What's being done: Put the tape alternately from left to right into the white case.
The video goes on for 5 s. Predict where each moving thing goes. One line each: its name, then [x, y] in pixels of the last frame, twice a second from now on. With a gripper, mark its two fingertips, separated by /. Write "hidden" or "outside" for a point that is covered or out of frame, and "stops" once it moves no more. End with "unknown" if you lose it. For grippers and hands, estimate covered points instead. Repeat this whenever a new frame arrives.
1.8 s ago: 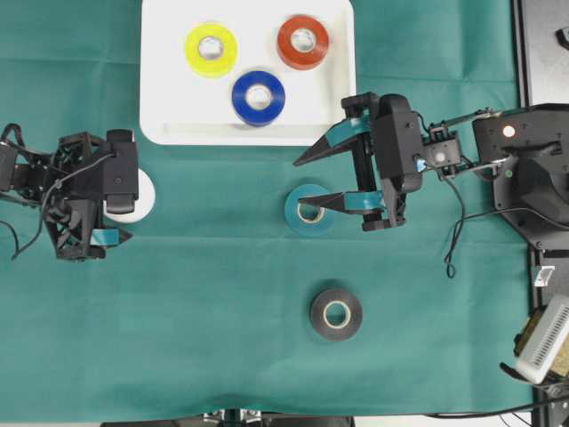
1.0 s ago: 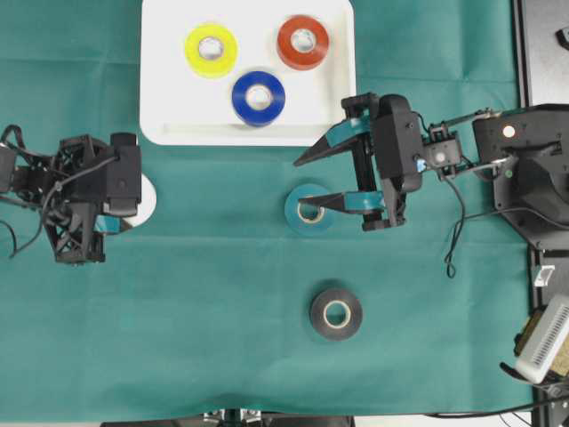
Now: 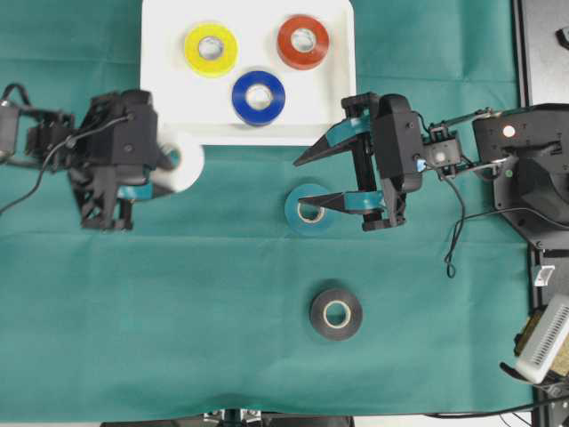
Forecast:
white tape roll: [175, 161] [224, 104] [256, 44] [266, 42] stops
robot's left gripper: [175, 178]/[175, 183] [226, 124]/[226, 129] [266, 61]/[267, 66] [264, 30]/[269, 75] [243, 24]/[250, 83] [217, 76]/[217, 136] [199, 124]/[195, 183] [178, 154]/[175, 211] [170, 156]/[168, 212] stops
robot's right gripper: [305, 203]/[299, 159] [307, 203]/[302, 160] [309, 204]/[304, 160] [308, 205]/[303, 161] [308, 205]/[303, 161] [309, 205]/[303, 161] [309, 205]/[303, 162] [313, 206]/[308, 163] [317, 207]/[311, 164] [324, 241]/[314, 198] [338, 287]/[324, 246]

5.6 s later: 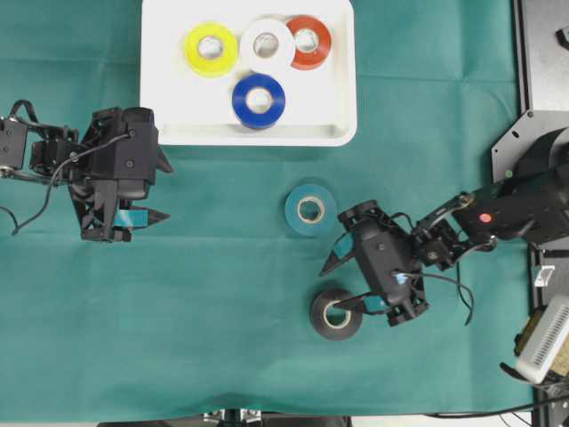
black tape roll: [336, 314] [335, 313] [330, 310] [309, 288] [289, 267] [252, 181] [254, 134] [277, 120] [297, 108] [305, 107] [307, 105]
robot's left gripper: [172, 165]/[168, 222] [173, 167]/[168, 224] [173, 167]/[168, 224] [173, 167]/[168, 224] [173, 167]/[168, 224] [173, 173]/[167, 230] [173, 177]/[166, 234] stops
robot's right gripper: [339, 310]/[324, 271] [331, 312]/[319, 274] [324, 309]/[315, 280] [319, 303]/[314, 287] [286, 261]/[283, 243] [249, 170]/[248, 152] [252, 123]/[253, 106] [265, 101]/[268, 84] [300, 95]/[303, 79] [305, 96]/[309, 79] [301, 111]/[312, 64]

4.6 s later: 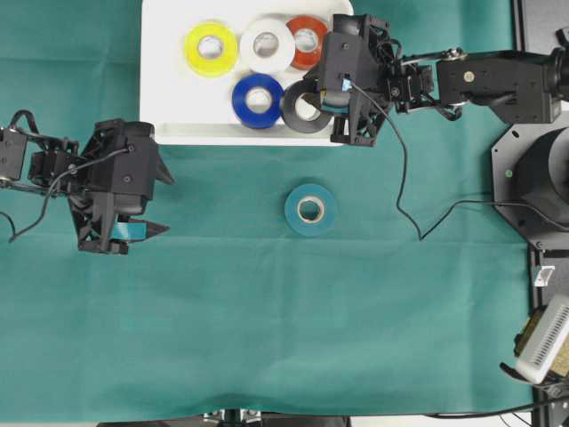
robot's left gripper: [174, 178]/[166, 235] [174, 178]/[167, 235] [174, 178]/[166, 235] [174, 178]/[167, 235] [176, 177]/[168, 235] [192, 182]/[186, 239] [232, 180]/[228, 236] [258, 183]/[270, 233] [263, 182]/[291, 220] [273, 181]/[306, 216] [281, 184]/[316, 219]
robot's right gripper: [305, 96]/[309, 79] [300, 113]/[311, 65] [300, 162]/[302, 111] [313, 199]/[309, 149] [321, 213]/[314, 163] [339, 212]/[331, 162] [345, 224]/[337, 174] [349, 224]/[341, 175] [349, 224]/[341, 175] [354, 227]/[345, 178] [361, 230]/[352, 182]

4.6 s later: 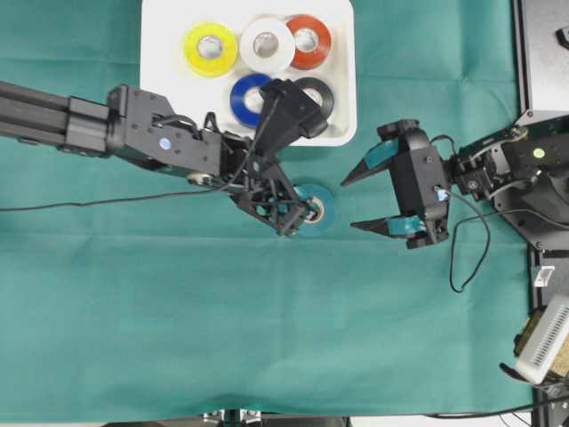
teal tape roll: [310, 210] [310, 210] [309, 209] [307, 210] [297, 211] [275, 213] [253, 214] [233, 177] [213, 132] [204, 107] [199, 106]
robot's left gripper: [274, 182]/[308, 217] [282, 184]/[317, 219] [281, 186]/[312, 217] [295, 200]/[298, 202] [297, 205]/[300, 208] [276, 203]/[279, 206] [239, 202]/[241, 205] [221, 170]/[224, 172] [201, 117]/[204, 120] [188, 90]/[191, 93] [186, 91]/[189, 94]

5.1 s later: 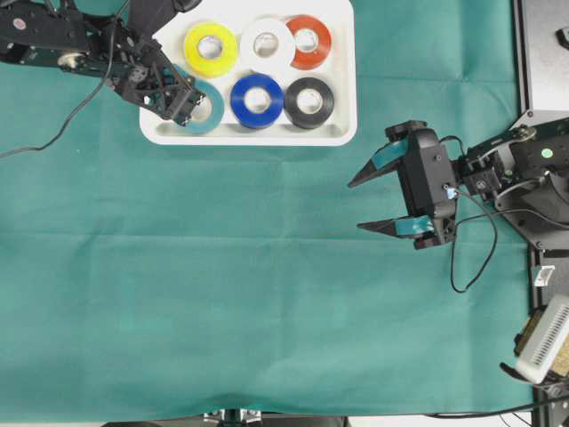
robot's left gripper: [184, 91]/[191, 96] [172, 85]/[196, 104] [179, 103]/[201, 125] [202, 138]/[217, 167] [202, 199]/[206, 235] [180, 225]/[178, 261] [157, 217]/[153, 254] [156, 215]/[148, 253] [125, 205]/[115, 244] [84, 191]/[72, 230] [54, 175]/[43, 215]
robot's right gripper: [363, 230]/[354, 182] [362, 230]/[353, 182] [362, 229]/[353, 182] [362, 230]/[353, 181] [367, 230]/[358, 182] [382, 227]/[372, 178] [387, 225]/[377, 175] [387, 224]/[377, 174] [403, 216]/[393, 163] [427, 209]/[418, 156] [431, 206]/[422, 154]

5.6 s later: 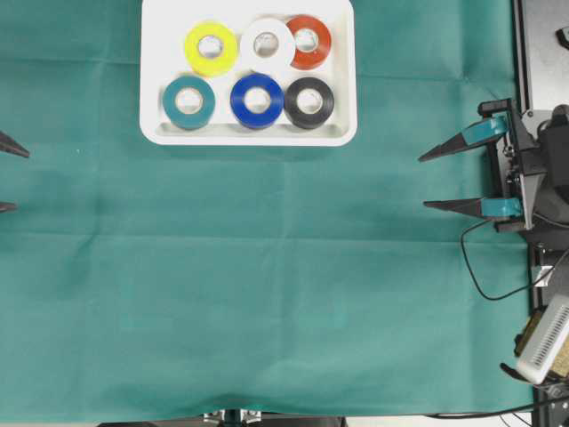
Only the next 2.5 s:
robot's left gripper: [26, 163]/[15, 202] [21, 152]/[12, 192] [22, 148]/[14, 188] [22, 148]/[15, 187] [19, 148]/[12, 187] [15, 146]/[7, 188]

